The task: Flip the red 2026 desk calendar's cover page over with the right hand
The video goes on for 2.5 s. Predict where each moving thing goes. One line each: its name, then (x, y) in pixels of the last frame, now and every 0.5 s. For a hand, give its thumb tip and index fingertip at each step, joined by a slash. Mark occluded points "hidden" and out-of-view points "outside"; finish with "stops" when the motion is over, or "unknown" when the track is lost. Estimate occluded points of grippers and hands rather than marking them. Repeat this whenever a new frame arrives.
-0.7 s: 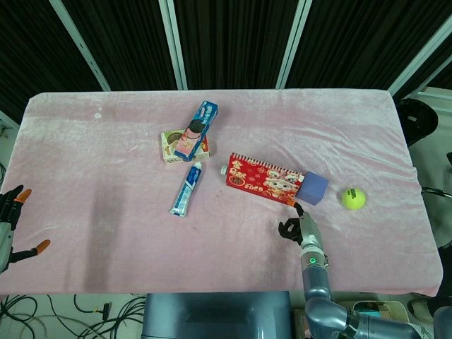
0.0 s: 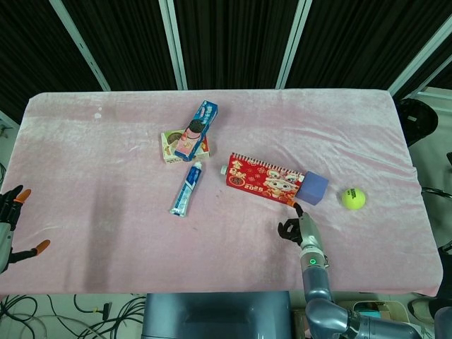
red 2026 desk calendar: (263, 179) (263, 179) (262, 179) (262, 176) (268, 165) (266, 170)
right robot hand: (280, 223)/(287, 202) (280, 222)/(287, 201) (273, 219)/(278, 199) (262, 212)/(264, 192) (262, 188)/(260, 169) (274, 173)/(283, 131)

